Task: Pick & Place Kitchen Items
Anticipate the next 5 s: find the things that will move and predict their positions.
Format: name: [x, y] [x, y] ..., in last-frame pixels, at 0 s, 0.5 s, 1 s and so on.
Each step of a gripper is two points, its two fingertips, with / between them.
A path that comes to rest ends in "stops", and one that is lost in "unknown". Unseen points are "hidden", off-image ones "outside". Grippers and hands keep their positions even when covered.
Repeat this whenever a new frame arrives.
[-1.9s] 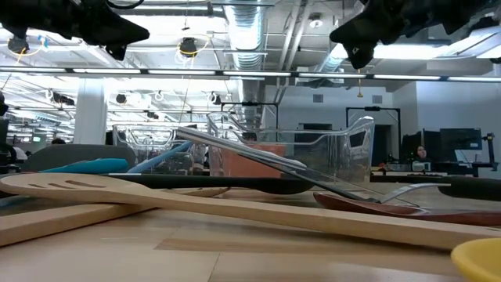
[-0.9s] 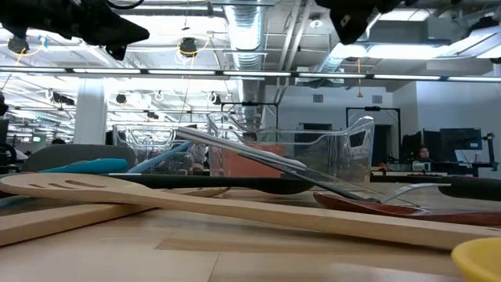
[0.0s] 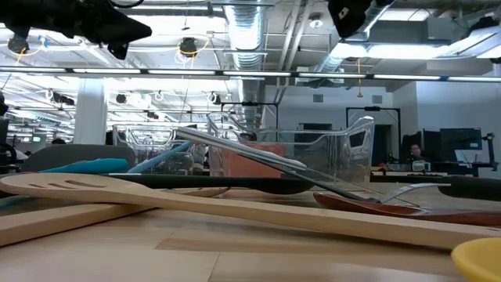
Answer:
robot's left gripper: [152, 32]/[152, 32] [185, 22]/[185, 21] [194, 48]/[194, 48] [105, 84]/[104, 84] [93, 137]/[91, 137] [82, 157]/[56, 153] [73, 171]/[45, 167] [78, 179]/[51, 176] [85, 178]/[60, 176] [81, 179]/[56, 175] [71, 191]/[47, 189]
robot's right gripper: outside outside [323, 13]/[323, 13] [326, 20]/[326, 20] [330, 27]/[330, 27] stops

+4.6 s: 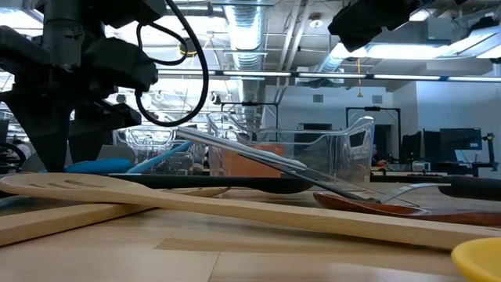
blue silicone spoon: [63, 175] [63, 169] [63, 163] [63, 143] [66, 71] [103, 43] [146, 30] [171, 41] [190, 57] [185, 83] [179, 109]
robot's left gripper: [80, 179]/[55, 175] [72, 191]/[48, 189] [53, 190]/[50, 190] [64, 153]/[61, 152] [98, 61]/[96, 60] [139, 26]/[138, 24] outside [194, 15]/[194, 15] [200, 54]/[201, 54] [196, 83]/[197, 83] [189, 111]/[189, 111]

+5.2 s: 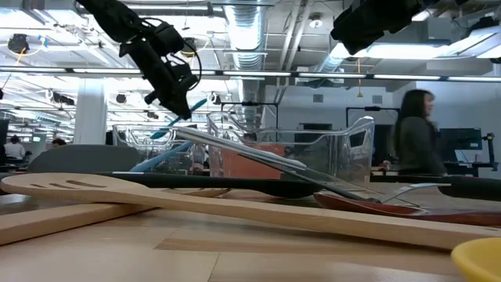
blue silicone spoon: [177, 120] [173, 132] [169, 144] [166, 154] [165, 156] [163, 160] [163, 166] [163, 168] stops
robot's left gripper: [188, 118]/[189, 118] [173, 141]/[174, 141] [172, 148]/[173, 147] [170, 148]/[174, 147] [173, 143]/[180, 142] [174, 91]/[179, 89] [172, 39]/[174, 36] [179, 11]/[179, 11] [170, 8]/[170, 8] outside outside
robot's right gripper: [334, 34]/[334, 34] [334, 34]/[334, 34] [334, 34]/[334, 34] [334, 34]/[334, 34] [334, 34]/[334, 34] [334, 34]/[334, 34] [334, 34]/[334, 34] [334, 34]/[334, 34] [334, 34]/[334, 34] [334, 34]/[334, 34] [325, 27]/[325, 27]

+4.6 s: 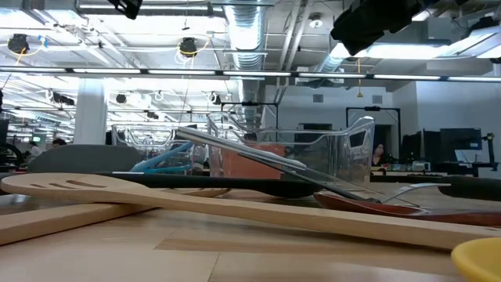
robot's right gripper: [334, 34]/[334, 34] [324, 30]/[324, 30] [324, 54]/[324, 54] [319, 51]/[319, 51] [348, 15]/[348, 15] outside outside [333, 6]/[333, 6] [349, 47]/[349, 47] [323, 79]/[321, 86] [322, 126]/[316, 136]

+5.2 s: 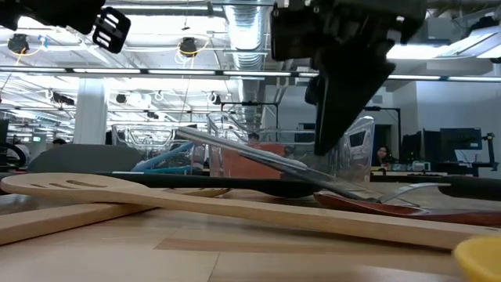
cake server with teal and white handle: [291, 165] [293, 165] [294, 165] [294, 165] [290, 182] [296, 193] [297, 181] [296, 170] [297, 167] [294, 165] [285, 158]
metal spatula with black handle: [385, 186] [385, 186] [385, 186] [385, 186] [389, 182] [392, 179] [388, 182] [382, 185] stops
slotted bamboo spoon: [240, 209] [240, 209] [240, 209] [240, 209] [240, 208] [242, 207] [237, 212] [232, 217] stops
dark red wooden spoon: [407, 211] [407, 211] [407, 211] [407, 211] [408, 212] [408, 212] [446, 217] [472, 221] stops
robot's left gripper: outside outside outside outside outside outside outside outside [109, 10]/[107, 9] [148, 80]/[129, 65] [167, 135]/[144, 117]
robot's right gripper: [326, 150]/[320, 155] [327, 167]/[321, 170] [326, 174]/[320, 175] [324, 173]/[318, 175] [318, 190]/[313, 189] [317, 201]/[315, 200] [315, 190]/[315, 190] [309, 169]/[309, 169] [307, 168]/[307, 168] [304, 166]/[304, 166] [291, 159]/[291, 159]

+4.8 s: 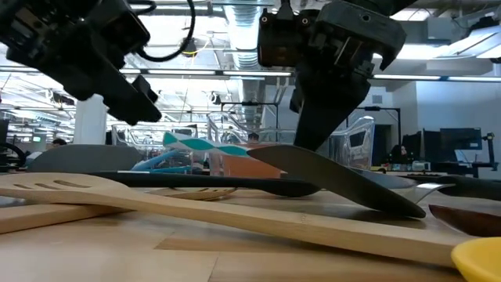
cake server with teal and white handle: [288, 161] [279, 155] [278, 154] [278, 154] [280, 154] [282, 155] [282, 151] [282, 125] [283, 106] [291, 94] [299, 81]
robot's left gripper: [159, 119]/[135, 100] [172, 147]/[152, 130] [203, 157]/[189, 143] [208, 151]/[203, 145] [205, 149]/[204, 148] [204, 147]/[204, 146] [207, 148]/[207, 148] [218, 115]/[217, 114] [213, 105]/[213, 105] [220, 103]/[220, 102] [228, 81]/[227, 81]
robot's right gripper: [294, 161]/[294, 161] [287, 157]/[287, 157] [283, 155]/[283, 155] [282, 154]/[282, 154] [283, 154]/[283, 154] [286, 150]/[286, 150] [293, 112]/[292, 115] [328, 95]/[328, 95] [272, 65]/[271, 67] [264, 65]/[260, 79] [264, 73]/[261, 84]

